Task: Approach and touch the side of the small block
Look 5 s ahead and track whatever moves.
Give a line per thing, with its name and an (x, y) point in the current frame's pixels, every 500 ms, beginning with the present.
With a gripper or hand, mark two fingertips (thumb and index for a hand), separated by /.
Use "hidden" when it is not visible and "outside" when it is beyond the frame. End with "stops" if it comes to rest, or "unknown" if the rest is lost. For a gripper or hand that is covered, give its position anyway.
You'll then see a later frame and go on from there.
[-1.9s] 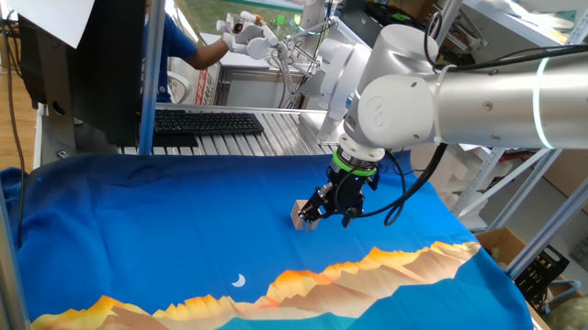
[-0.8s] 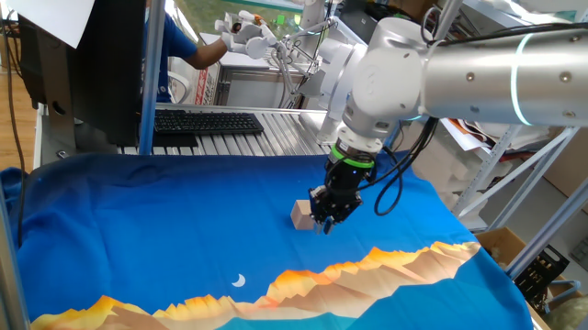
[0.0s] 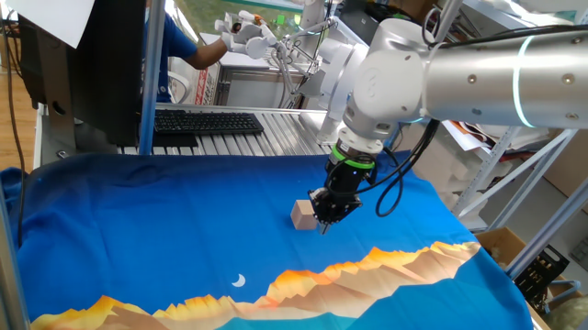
black robot gripper: (322, 233)/(324, 234) (322, 234)/(324, 234) (323, 234)/(326, 234) (327, 233)/(330, 234) (329, 233)/(332, 234) (316, 226)/(319, 227) (300, 218)/(303, 218) (290, 213)/(293, 213) stops
white-gloved human hand: (235, 36)/(240, 27) (235, 36)/(240, 27) (237, 36)/(241, 27) (240, 36)/(245, 27) (241, 37)/(245, 27) (232, 33)/(237, 23) (222, 28)/(227, 18) (216, 26)/(220, 16) (216, 26)/(220, 16) (215, 27)/(220, 18) (225, 35)/(230, 26)

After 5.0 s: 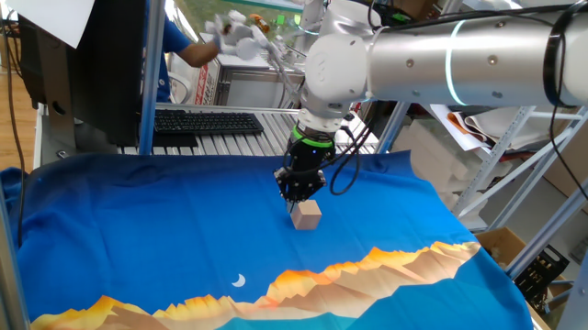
black robot gripper: (289, 213)/(292, 213) (289, 212)/(292, 212) (288, 209)/(290, 209) (283, 196)/(285, 196) (279, 183)/(282, 183) (280, 182)/(283, 182) (280, 187)/(283, 187) (280, 192)/(283, 192) stops
white-gloved human hand: (225, 35)/(230, 26) (233, 44)/(238, 35) (235, 46)/(239, 37) (232, 41)/(236, 32) (232, 38)/(236, 28) (234, 40)/(238, 31) (234, 45)/(239, 36) (235, 50)/(240, 40) (237, 47)/(241, 38) (244, 30)/(248, 21) (244, 26)/(248, 16)

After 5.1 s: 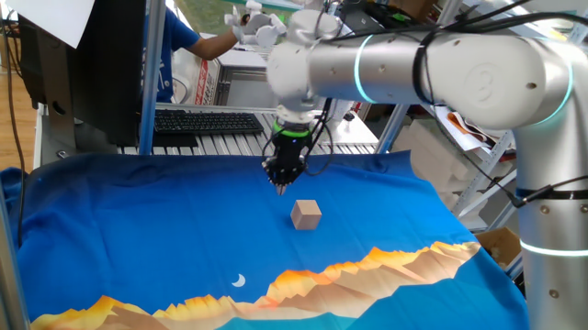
black robot gripper: (279, 194)/(282, 194) (278, 203)/(281, 203) (276, 204)/(279, 204) (276, 208)/(279, 208) (278, 210)/(281, 210) (279, 210)/(282, 210) (282, 210)/(285, 210) (283, 210)/(286, 210) (285, 210)/(288, 210) (289, 211)/(291, 211) (291, 210)/(294, 210)
white-gloved human hand: (243, 26)/(248, 16) (243, 34)/(247, 25) (242, 36)/(246, 27) (242, 38)/(247, 29) (243, 39)/(248, 30) (244, 40)/(249, 30) (246, 40)/(250, 31) (247, 40)/(251, 31) (248, 41)/(252, 32) stops

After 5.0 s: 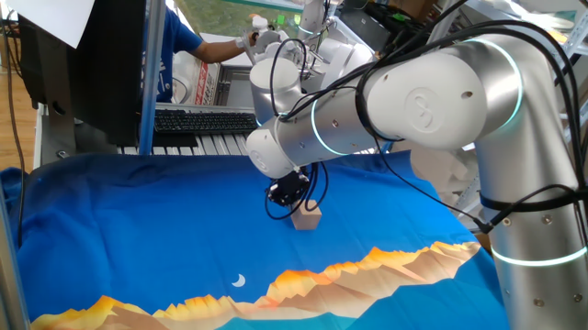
black robot gripper: (291, 210)/(294, 210) (292, 210)/(294, 210) (292, 210)/(295, 210) (289, 209)/(292, 209) (286, 208)/(289, 208) (283, 207)/(285, 207) (279, 205)/(281, 205) (277, 204)/(281, 204) (273, 204)/(283, 204) (269, 204)/(287, 204) (268, 204)/(289, 204)

